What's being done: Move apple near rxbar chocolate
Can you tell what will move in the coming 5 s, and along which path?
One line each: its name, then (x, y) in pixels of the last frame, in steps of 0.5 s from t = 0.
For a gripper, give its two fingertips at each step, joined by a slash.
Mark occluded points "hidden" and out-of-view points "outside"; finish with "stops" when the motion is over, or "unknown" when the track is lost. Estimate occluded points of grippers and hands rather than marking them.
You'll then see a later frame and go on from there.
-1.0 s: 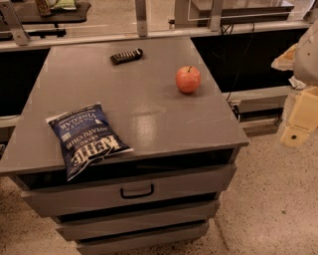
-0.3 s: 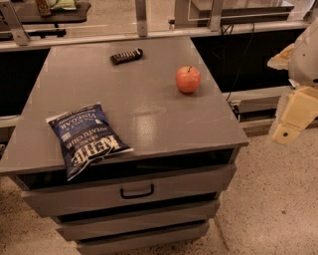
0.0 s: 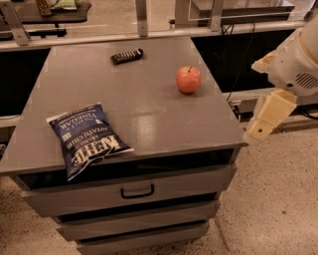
red apple: (188, 80) (188, 80) (188, 80) (188, 80) (188, 80) (187, 80) (195, 71) (203, 62) (201, 61) (177, 52) (154, 46)
robot gripper: (249, 139)/(253, 67) (217, 123)/(232, 63) (196, 108)/(218, 57) (183, 97)/(209, 54) (175, 96)/(202, 58) (177, 92)/(191, 67) (187, 81)/(194, 62) (194, 73)/(203, 52) (192, 73)/(201, 52) (168, 63)/(178, 42) (145, 57)/(155, 37)

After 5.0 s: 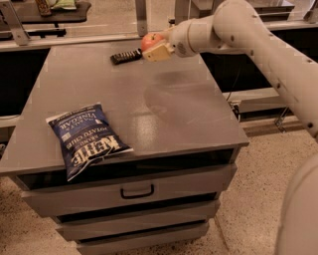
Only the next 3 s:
red apple: (154, 46) (149, 48) (147, 49) (147, 50) (146, 52) (145, 54) (145, 55)
robot gripper: (145, 57)/(155, 37) (141, 57)/(151, 38) (139, 57)/(149, 40) (138, 57)/(148, 41) (137, 58)/(147, 43) (136, 62)/(149, 44) (134, 66)/(158, 41)

